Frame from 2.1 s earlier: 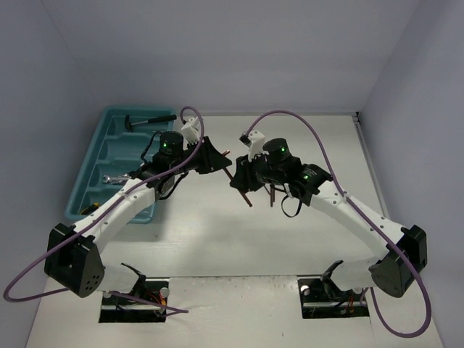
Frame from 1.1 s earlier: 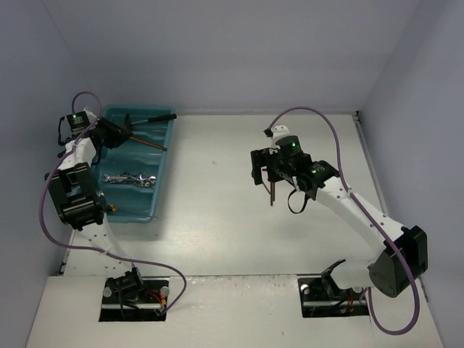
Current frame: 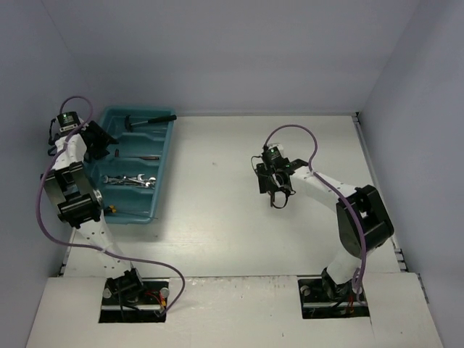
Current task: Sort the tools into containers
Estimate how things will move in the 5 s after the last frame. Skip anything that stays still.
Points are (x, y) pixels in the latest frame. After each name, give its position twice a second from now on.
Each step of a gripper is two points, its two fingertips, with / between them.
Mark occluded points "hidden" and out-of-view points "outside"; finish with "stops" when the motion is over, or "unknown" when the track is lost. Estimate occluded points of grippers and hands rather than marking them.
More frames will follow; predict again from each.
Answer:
long brown hex key: (271, 187) (271, 187) (268, 186) (268, 186) (253, 180) (253, 180) (248, 176) (214, 152) (168, 148) (138, 154) (136, 156)
robot's left gripper: (109, 152)/(116, 143) (120, 133)/(131, 125) (162, 154)/(174, 149) (192, 162)/(204, 159) (226, 159)/(236, 157) (237, 164)/(245, 161) (243, 158)/(245, 158) (203, 136)/(204, 135) (116, 134)/(117, 132) (118, 149)/(121, 141) (107, 144)/(115, 135)
robot's right gripper: (265, 189)/(280, 187) (267, 183)/(272, 182) (267, 182)/(269, 182) (267, 178)/(269, 177) (251, 174)/(253, 173) (248, 173)/(250, 172) (246, 172)/(248, 171) (249, 166)/(271, 158) (262, 171)/(286, 166) (270, 178)/(290, 176) (270, 183)/(279, 183)

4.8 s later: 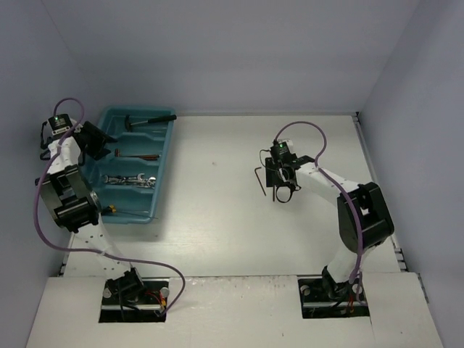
medium brown hex key: (273, 184) (272, 184) (273, 183) (259, 173) (254, 170) (254, 171) (184, 150) (135, 145) (135, 153) (135, 154) hidden
robot's left gripper: (112, 150)/(117, 141) (129, 141)/(140, 134) (174, 150)/(186, 146) (220, 156)/(232, 154) (236, 154)/(248, 151) (248, 153)/(250, 153) (196, 132)/(197, 131) (122, 140)/(123, 138) (112, 146)/(117, 136) (126, 142)/(136, 133) (165, 153)/(178, 149)
robot's right gripper: (272, 184)/(286, 183) (269, 183)/(275, 183) (273, 182)/(274, 182) (258, 162)/(260, 161) (251, 170)/(253, 169) (251, 169)/(253, 168) (246, 171)/(265, 162) (260, 170)/(281, 164) (259, 181)/(271, 178) (255, 183)/(262, 182) (255, 180)/(257, 179)

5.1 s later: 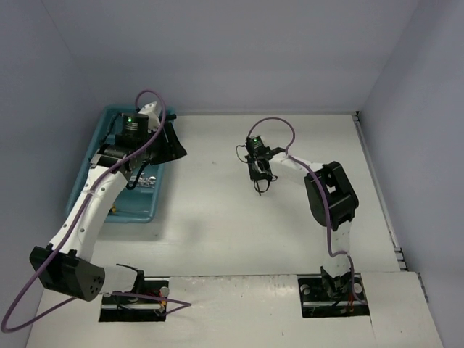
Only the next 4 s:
small brown hex key: (257, 181) (248, 169) (244, 166) (246, 167) (205, 148) (135, 145) (143, 151) stops
robot's left gripper: (171, 156)/(184, 152) (210, 161)/(222, 157) (232, 150)/(242, 147) (242, 149)/(243, 148) (214, 136)/(216, 135) (117, 132)/(118, 130) (116, 145)/(119, 137) (108, 139)/(118, 129) (94, 167)/(122, 161)
robot's right gripper: (255, 180)/(257, 180) (240, 168)/(242, 167) (241, 165)/(243, 164) (241, 165)/(243, 164) (236, 168)/(257, 157) (260, 165)/(283, 158) (262, 168)/(287, 161) (277, 161)/(307, 156) (319, 158)/(355, 158)

